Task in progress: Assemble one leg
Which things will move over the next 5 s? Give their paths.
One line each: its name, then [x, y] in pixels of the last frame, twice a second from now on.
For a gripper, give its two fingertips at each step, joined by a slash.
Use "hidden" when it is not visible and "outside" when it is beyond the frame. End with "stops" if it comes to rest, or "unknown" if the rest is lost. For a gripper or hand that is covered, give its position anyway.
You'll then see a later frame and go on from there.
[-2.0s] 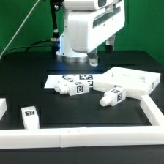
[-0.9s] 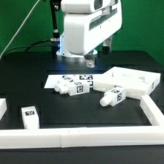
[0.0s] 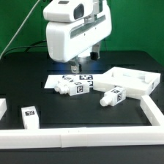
white table leg: [114, 97] [114, 97] [114, 97] [114, 97] [114, 97] [114, 97] [115, 97] [92, 89] [63, 73] [45, 80] [33, 90]
gripper: [78, 71]/[93, 60] [95, 75]/[117, 68] [93, 76]/[115, 69] [96, 80]/[122, 77] [99, 86]/[123, 88] [101, 97]/[125, 99] [108, 97]/[121, 99] [93, 90]/[104, 89] [51, 70]/[62, 69] [50, 72]/[62, 71] [26, 91]/[36, 90]

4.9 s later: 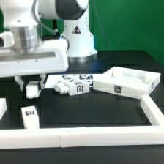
white table leg: [33, 90] [30, 93] [28, 95] stops
white square tabletop: [127, 83] [127, 83] [127, 83] [127, 83] [127, 83] [127, 83] [127, 83] [127, 83] [129, 83] [126, 79] [118, 68]
gripper: [30, 86]/[40, 85] [21, 93]/[31, 92] [23, 84]/[46, 82] [61, 74]/[85, 73] [65, 75]/[89, 74] [94, 68]/[114, 70] [97, 69]/[117, 71] [97, 78]/[115, 81] [99, 79]/[114, 82] [106, 80]/[108, 80] [91, 62]/[93, 62]

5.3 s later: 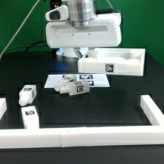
white square tabletop: [113, 61] [115, 65] [117, 68] [114, 81] [111, 89] [113, 101] [114, 113] [116, 114] [119, 114] stops
gripper: [85, 62]/[87, 62] [82, 66]/[84, 66] [84, 71]/[87, 71] [73, 85]/[76, 85] [74, 92]/[76, 92] [74, 110]/[76, 109] [75, 118]/[77, 118] [79, 120]/[81, 120] [79, 119]/[82, 119] [78, 89]/[105, 87] [82, 87]/[108, 83]

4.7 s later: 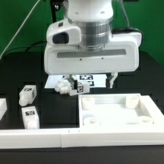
white table leg: [75, 88] [75, 88] [75, 88] [75, 88] [75, 88] [75, 88] [75, 88] [74, 87] [77, 86] [91, 84] [103, 81]
gripper: [77, 89]/[105, 87] [79, 79]/[102, 74] [78, 76]/[96, 70] [78, 80]/[86, 72] [78, 80]/[80, 72] [76, 81]/[77, 74] [77, 88]/[79, 80] [75, 91]/[78, 83] [76, 89]/[77, 85] [94, 87]/[96, 83] [114, 79]/[120, 77]

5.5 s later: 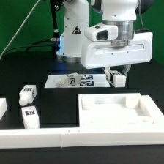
white table leg: [116, 78] [111, 83] [110, 85] [110, 85] [110, 85] [110, 85] [110, 85] [111, 85] [111, 85] [112, 78] [116, 63]
gripper: [112, 80]/[121, 79] [107, 84]/[116, 84] [106, 86]/[115, 86] [99, 82]/[120, 81] [102, 82]/[125, 83] [103, 82]/[124, 81] [102, 81]/[123, 81] [101, 84]/[123, 84] [103, 84]/[121, 84] [109, 75]/[118, 75] [110, 66]/[121, 66]

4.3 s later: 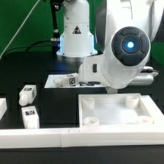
white table leg: [111, 85] [114, 67] [122, 61] [131, 56] [138, 62] [144, 70] [145, 83] [145, 94] [146, 98] [147, 102] [148, 104]
gripper: [107, 83]/[117, 83] [110, 62]/[120, 62] [115, 62]/[126, 61] [126, 50]/[139, 48] [135, 58]/[149, 57] [137, 61]/[151, 60] [139, 76]/[153, 75] [137, 85]/[151, 84] [139, 91]/[153, 90] [140, 96]/[153, 95] [140, 96]/[153, 95]

